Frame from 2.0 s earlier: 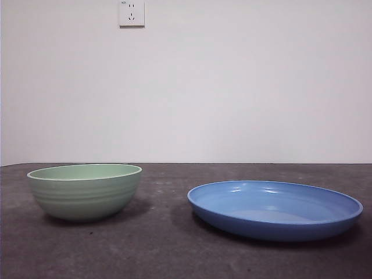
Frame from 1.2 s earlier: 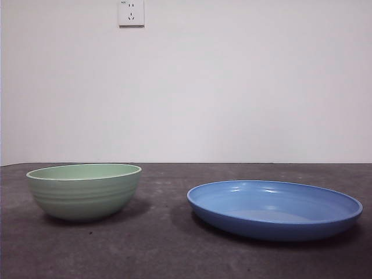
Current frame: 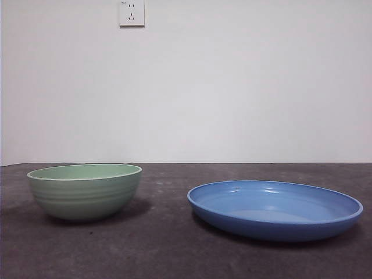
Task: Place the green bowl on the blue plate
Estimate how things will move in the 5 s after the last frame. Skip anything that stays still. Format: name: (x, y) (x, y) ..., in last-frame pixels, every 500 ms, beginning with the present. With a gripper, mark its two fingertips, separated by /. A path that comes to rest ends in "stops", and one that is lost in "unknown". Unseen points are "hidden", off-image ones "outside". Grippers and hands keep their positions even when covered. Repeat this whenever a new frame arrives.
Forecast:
green bowl: (84, 192) (84, 192) (84, 192) (84, 192) (84, 192) (84, 192) (84, 192) (84, 192) (84, 192) (85, 189) (88, 175)
left gripper: outside outside outside outside outside (47, 47)/(0, 63) (54, 119)/(0, 135) (65, 172)/(8, 188) (68, 179)/(21, 192) (52, 178)/(40, 179) (52, 160)/(41, 161)

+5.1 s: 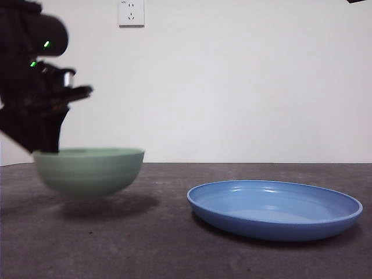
green bowl: (88, 173) (150, 134) (227, 163) (265, 178) (266, 190) stops
left gripper: (52, 158)/(41, 159) (111, 120)/(102, 121) (185, 147)/(176, 147) (221, 163)/(213, 164) (226, 173)/(208, 175) (232, 126)/(184, 139) (210, 9)/(157, 42) outside outside outside outside

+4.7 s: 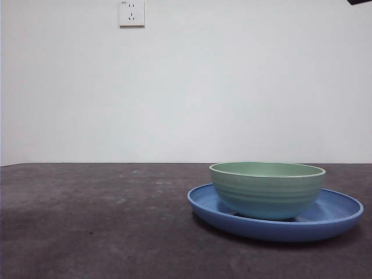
green bowl: (267, 191) (267, 191) (267, 191) (267, 191) (267, 191) (267, 191) (266, 185) (239, 153) (162, 159) (162, 176) (163, 186)
blue plate: (274, 210) (274, 210) (274, 210) (274, 210) (274, 210) (274, 210) (274, 205) (245, 170) (163, 179) (164, 197) (165, 206)
right gripper: outside (344, 7)/(371, 29) (330, 78)/(371, 100) (330, 125)/(371, 146) (325, 166)/(359, 182) (322, 195)/(340, 200) (327, 201)/(337, 200) (298, 166)/(307, 166) (225, 174)/(234, 174) (220, 172)/(238, 182) (231, 133)/(258, 151)

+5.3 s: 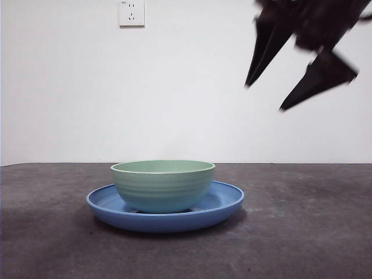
right gripper: (247, 87)/(281, 110) (286, 1)/(335, 48) outside outside outside outside outside outside outside outside outside

